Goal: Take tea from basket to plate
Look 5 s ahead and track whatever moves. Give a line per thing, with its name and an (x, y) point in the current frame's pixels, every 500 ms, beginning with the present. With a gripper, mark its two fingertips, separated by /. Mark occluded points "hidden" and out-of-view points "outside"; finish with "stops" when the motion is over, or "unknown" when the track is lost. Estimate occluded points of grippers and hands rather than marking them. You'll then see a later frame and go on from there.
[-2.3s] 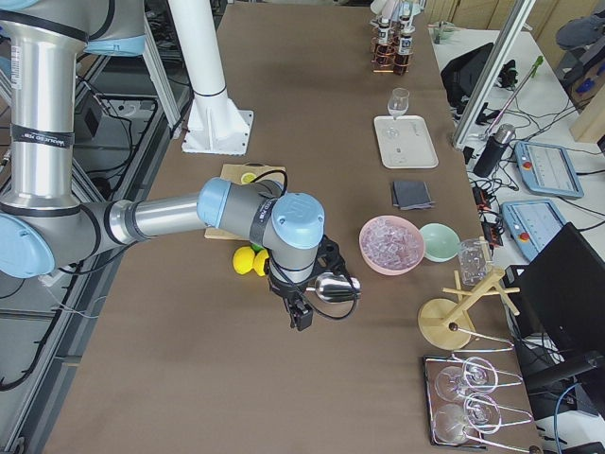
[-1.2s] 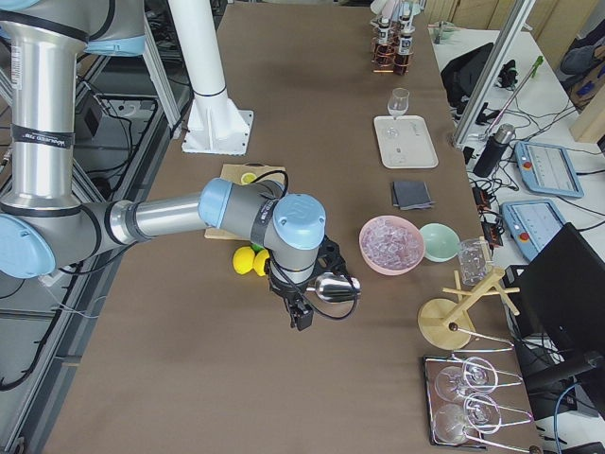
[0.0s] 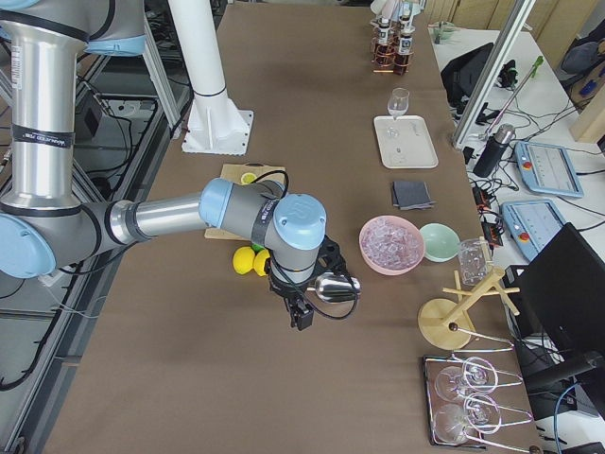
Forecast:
robot's right gripper: (276, 291)/(295, 323) (279, 289)/(299, 322) (299, 286)/(314, 320) (320, 271)/(331, 304) (331, 242)/(342, 272) (338, 217)/(350, 245) (342, 192)/(352, 218) (341, 185)/(351, 209) stops

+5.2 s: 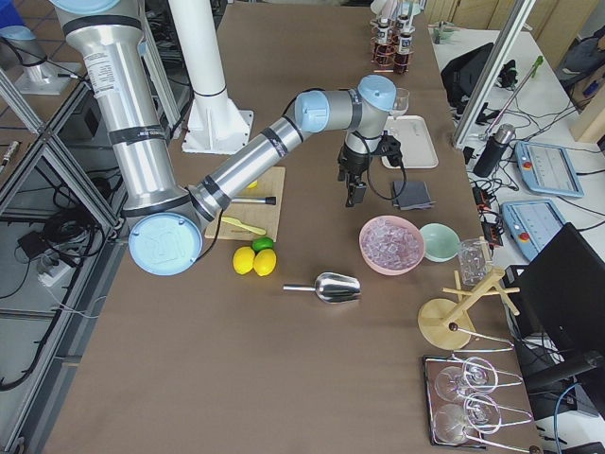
tea bottle with white cap: (403, 50) (398, 45) (393, 40) (388, 39) (381, 46) (375, 54) (365, 64) (352, 77) (347, 85) (342, 94) (335, 103)
copper wire bottle basket: (390, 44) (385, 39) (380, 33) (374, 32) (366, 39) (359, 47) (349, 55) (336, 65) (331, 73) (324, 81) (317, 92)
robot's left gripper: outside outside outside outside outside outside (357, 8)/(351, 9) (346, 22)/(340, 22) (339, 29)/(334, 29) (329, 40)/(323, 40) (324, 44)/(318, 43)

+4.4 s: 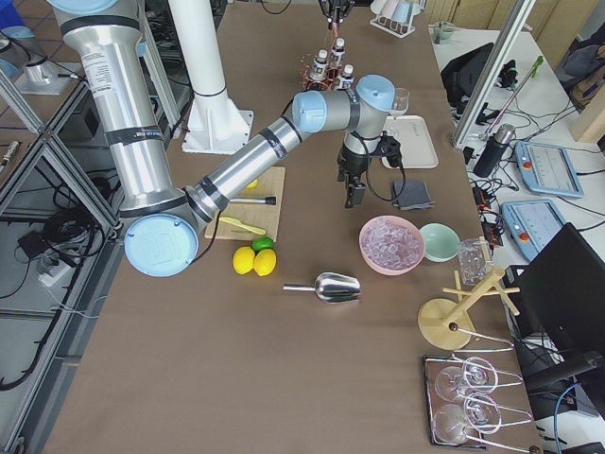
tea bottle with white cap: (343, 92) (336, 102) (333, 109) (329, 116) (326, 123) stops
copper wire bottle basket: (326, 78) (318, 90) (316, 96) (315, 102) (313, 108) stops
robot's left gripper: (330, 38)/(325, 38) (324, 44)/(319, 43) (322, 46)/(316, 45) (322, 52)/(316, 51) (322, 57)/(316, 56) (322, 60)/(317, 59) (321, 64)/(316, 63) stops
robot's right gripper: (340, 183)/(347, 207) (339, 182)/(347, 206) (339, 177)/(346, 201) (343, 188)/(350, 212) (337, 190)/(344, 214) (332, 183)/(336, 204) (334, 173)/(334, 193) (346, 151)/(340, 170) (359, 121)/(347, 139) (361, 104)/(346, 118) (348, 100)/(333, 112)

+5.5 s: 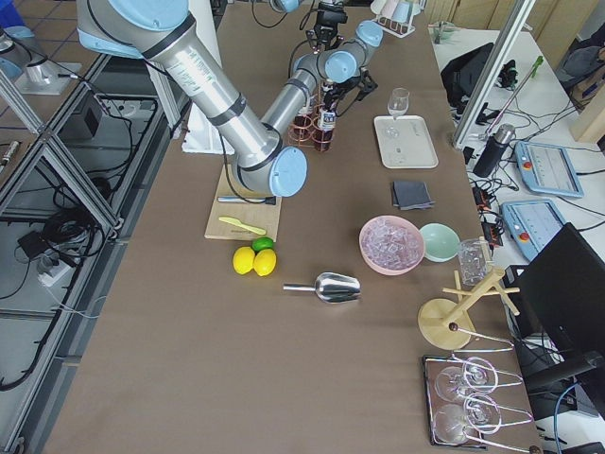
tea bottle with white cap: (325, 125) (325, 122) (332, 113) (350, 96) (369, 90) (385, 111) (399, 130) (402, 132) (404, 134) stops
copper wire bottle basket: (312, 111) (313, 111) (313, 110) (315, 109) (316, 106) (319, 98) (322, 89) (334, 73) (346, 56) (358, 43) (368, 38)
robot's left gripper: (322, 67)/(316, 67) (321, 67)/(316, 66) (321, 67)/(316, 66) (321, 67)/(316, 66) (323, 65)/(317, 64) (326, 54)/(321, 54) (328, 39)/(322, 38) (349, 15)/(344, 16) outside outside outside
robot's right gripper: (340, 99)/(327, 109) (333, 103)/(327, 108) (331, 96)/(325, 100) (347, 75)/(340, 80) (383, 61)/(375, 65) (404, 85)/(398, 90) (409, 109)/(403, 113) (413, 118)/(408, 123) (413, 114)/(408, 119) stops

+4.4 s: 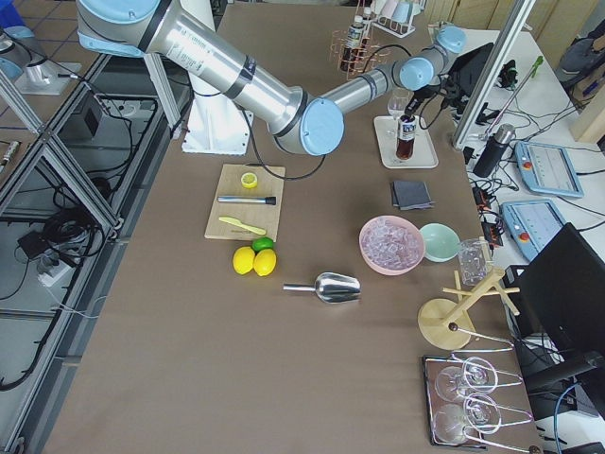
copper wire bottle basket: (355, 43) (366, 39) (376, 35) (386, 31) (395, 34) (399, 35) (399, 35) (399, 36) (399, 38) stops
robot's right gripper: (409, 112)/(405, 118) (409, 112)/(405, 118) (414, 107)/(403, 121) (411, 100)/(401, 116) (376, 122)/(369, 140) (341, 173)/(341, 194) (322, 227)/(325, 255) (309, 265)/(314, 300) (286, 294)/(294, 330) (280, 305)/(287, 342) (294, 303)/(288, 342)

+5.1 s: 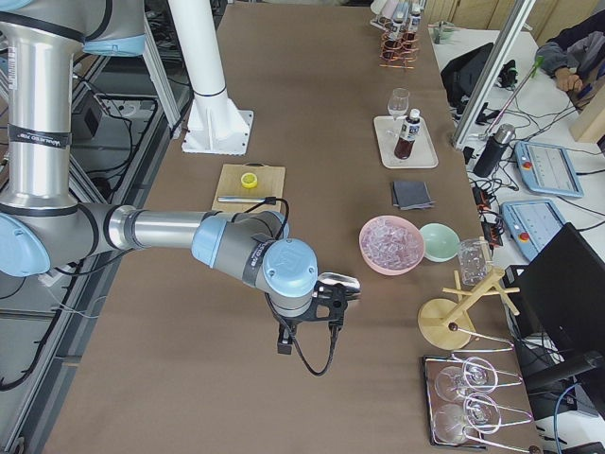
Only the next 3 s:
robot's left gripper: outside outside outside outside/(353, 1) outside/(350, 2) outside/(343, 3) outside/(342, 1)
robot's right gripper: (295, 303)/(288, 342) (300, 297)/(290, 333) (299, 294)/(291, 329) (302, 292)/(295, 326) (306, 287)/(300, 320) (330, 274)/(324, 303) (331, 273)/(324, 302)

